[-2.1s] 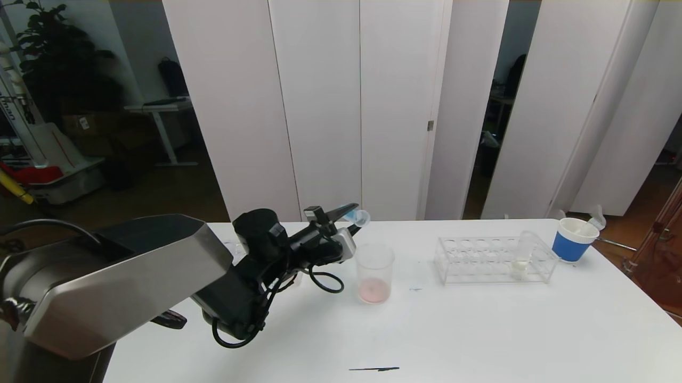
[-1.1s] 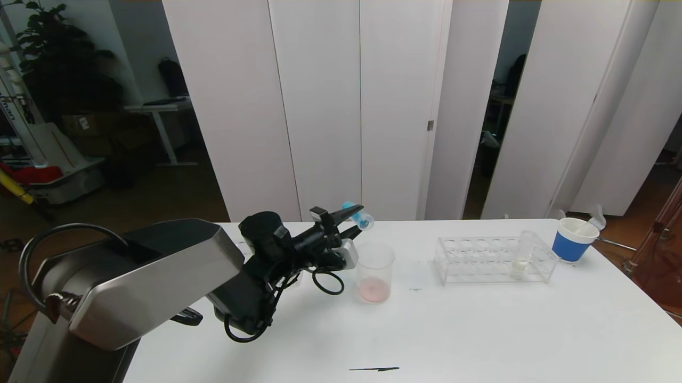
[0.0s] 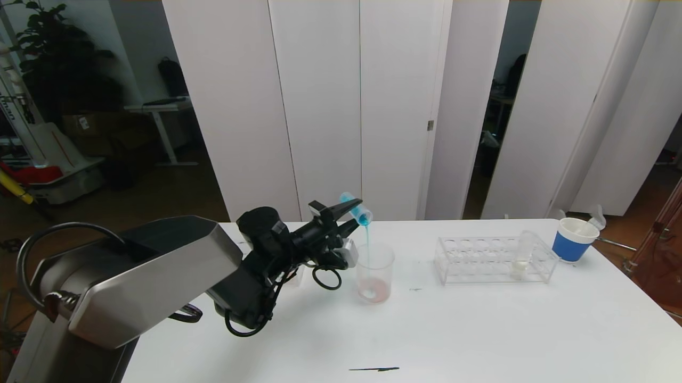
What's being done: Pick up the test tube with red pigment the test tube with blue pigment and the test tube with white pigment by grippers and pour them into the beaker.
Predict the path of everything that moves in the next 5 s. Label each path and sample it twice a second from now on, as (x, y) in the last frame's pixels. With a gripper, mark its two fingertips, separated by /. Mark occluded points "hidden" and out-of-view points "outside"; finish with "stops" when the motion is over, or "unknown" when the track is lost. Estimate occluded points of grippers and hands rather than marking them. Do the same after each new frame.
test tube with blue pigment: (356, 209) (355, 206) (355, 203) (353, 199) (354, 197) (355, 197) (355, 197) (351, 194) (335, 190) (315, 189) (278, 180)
black robot gripper: (362, 200)/(360, 221) (362, 196)/(360, 218) (361, 193)/(359, 215) (360, 189)/(358, 211) (360, 187)/(357, 210) (361, 188)/(359, 210) (361, 188)/(359, 210) (356, 183)/(358, 205) (335, 177)/(346, 192) (308, 177)/(327, 183) (270, 173)/(290, 174)

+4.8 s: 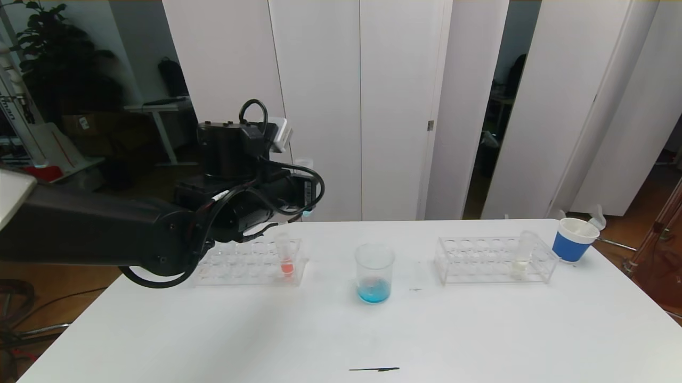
test tube with blue pigment: (305, 188) (237, 168) (192, 166) (180, 192) (169, 219) (169, 232) (173, 240) stops
black robot gripper: (297, 181)/(317, 182) (229, 160)/(249, 161) (183, 158)/(204, 159) (171, 184)/(192, 184) (159, 209)/(180, 209) (154, 219)/(183, 219) (153, 224)/(191, 222) (137, 214)/(182, 213) (116, 198)/(168, 200) (41, 228)/(84, 222) outside

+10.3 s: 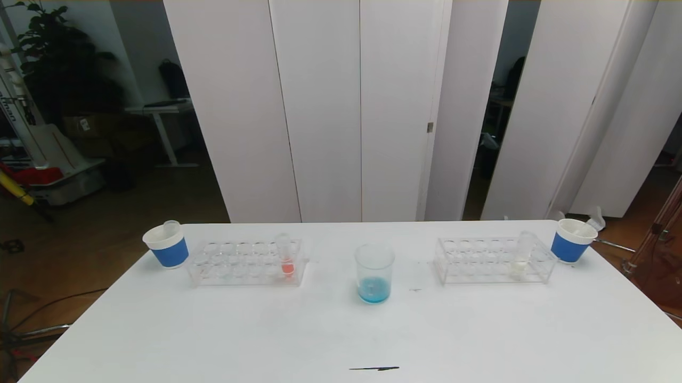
black robot gripper: outside (102, 168)/(149, 170) (189, 232)/(245, 234) (221, 239)/(275, 241) (244, 251)/(294, 253) (249, 250)/(298, 249) (254, 245)/(301, 243) (259, 242)/(299, 240) (263, 241)/(297, 238) (268, 241)/(294, 238) (270, 240)/(291, 237)

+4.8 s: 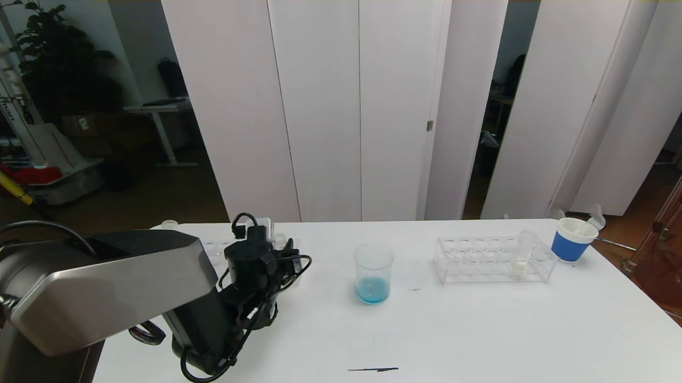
test tube with red pigment: (282, 256) (279, 252) (286, 236) (296, 217) (312, 198) (339, 187) (355, 196) (359, 204) (360, 209) (357, 211) (355, 212)
black robot gripper: (271, 242)/(292, 238) (268, 237)/(289, 234) (276, 219)/(298, 219) (286, 198)/(309, 201) (302, 176)/(327, 183) (333, 163)/(357, 174) (357, 175)/(374, 193) (369, 187)/(379, 208) (372, 196)/(377, 216) (368, 199)/(368, 220) (366, 201)/(363, 224)

